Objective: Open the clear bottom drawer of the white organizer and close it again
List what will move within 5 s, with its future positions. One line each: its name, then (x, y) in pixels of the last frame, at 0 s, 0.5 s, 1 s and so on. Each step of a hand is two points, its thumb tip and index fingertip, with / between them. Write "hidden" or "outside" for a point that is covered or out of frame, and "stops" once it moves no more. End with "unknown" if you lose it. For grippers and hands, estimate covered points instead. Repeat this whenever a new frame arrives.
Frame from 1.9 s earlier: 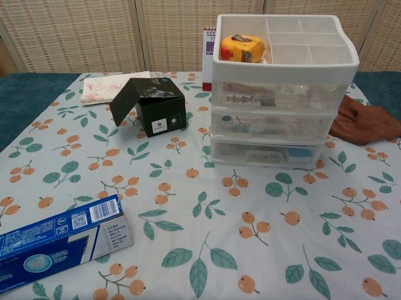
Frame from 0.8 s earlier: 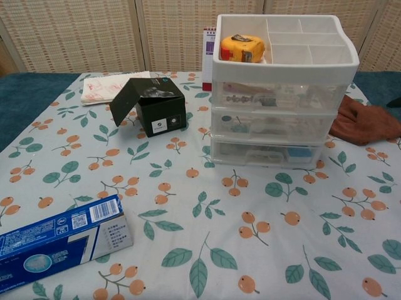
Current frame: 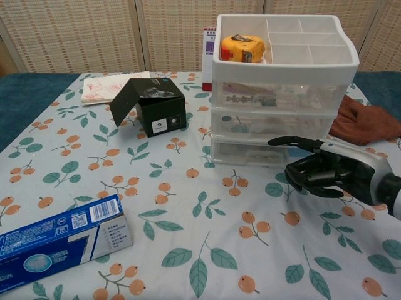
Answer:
clear plastic drawer: (269, 117) (269, 117) (268, 117) (268, 119) (268, 122) (268, 122) (268, 122) (268, 122) (268, 122) (272, 138) (276, 151)
black coffee capsule: (268, 104) (268, 104) (267, 104) (268, 106) (269, 109) (269, 109) (269, 109) (269, 109) (269, 109) (271, 124) (273, 136)
five-fingered robot hand: (296, 186)/(268, 142) (276, 178)/(251, 136) (273, 178)/(248, 137) (273, 180)/(247, 141) (276, 187)/(245, 153) (288, 186)/(254, 146) (313, 141)/(283, 115) (322, 141)/(293, 119) (320, 146)/(292, 128) (329, 164)/(299, 153) (340, 177)/(307, 170)

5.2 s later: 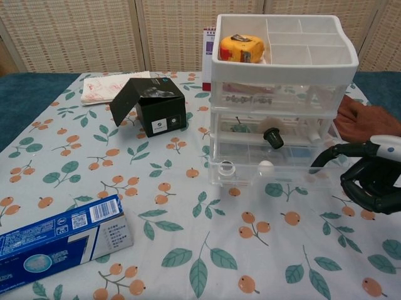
clear plastic drawer: (278, 153) (281, 156) (282, 158) (282, 158) (282, 158) (282, 158) (282, 158) (282, 158) (281, 159) (279, 160) (275, 161)
black coffee capsule: (273, 138) (277, 140) (276, 141) (276, 141) (276, 142) (286, 143) (321, 153) (321, 153) (320, 155) (319, 161) (315, 166)
five-fingered robot hand: (344, 179)/(310, 172) (345, 167)/(306, 157) (340, 138)/(291, 121) (330, 134)/(281, 124) (316, 138)/(273, 134) (312, 140)/(271, 137) (326, 140)/(282, 138) (336, 126)/(298, 133) (342, 132)/(309, 142) (339, 145)/(306, 156) (339, 148)/(302, 159)

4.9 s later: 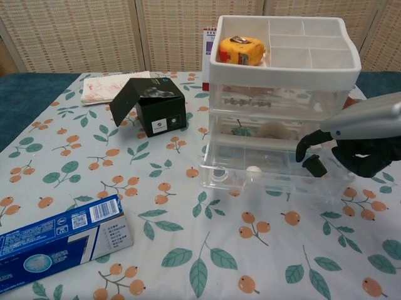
black coffee capsule: (315, 166) (317, 165) (318, 167) (317, 168) (316, 169) (316, 170) (316, 163) (316, 163) (313, 163) (312, 164) (306, 164)
five-fingered robot hand: (335, 150)/(299, 161) (349, 144)/(312, 155) (351, 145)/(314, 155) (338, 147)/(300, 158) (364, 149)/(320, 161) (357, 153)/(315, 167) (336, 142)/(298, 153) (349, 132)/(310, 145) (363, 142)/(326, 156) (360, 148)/(327, 164) (350, 150)/(319, 165)

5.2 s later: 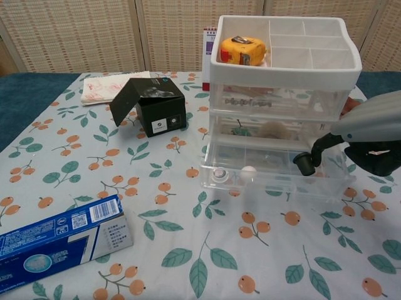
black coffee capsule: (305, 164) (289, 170) (284, 178) stops
five-fingered robot hand: (347, 151)/(316, 166) (332, 148)/(301, 164) (335, 136)/(296, 151) (289, 112)/(250, 126) (256, 118)/(215, 120) (265, 155)/(215, 110) (285, 153)/(232, 122) (303, 164)/(252, 146) (309, 171)/(263, 155) (312, 176)/(273, 158) (310, 180)/(275, 163)

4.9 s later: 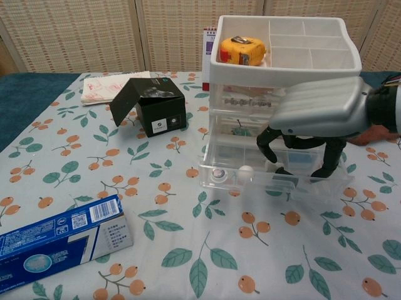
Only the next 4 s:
black coffee capsule: (285, 178) (285, 178) (283, 177) (280, 176) (286, 150) (347, 120) (384, 174) (355, 202) (345, 212)
five-fingered robot hand: (311, 179)/(275, 162) (305, 184)/(274, 166) (294, 182)/(276, 170) (291, 181)/(272, 171) (297, 155)/(280, 141) (359, 128)/(344, 110) (394, 181)/(380, 164) (370, 202)/(344, 176) (367, 203)/(327, 164)

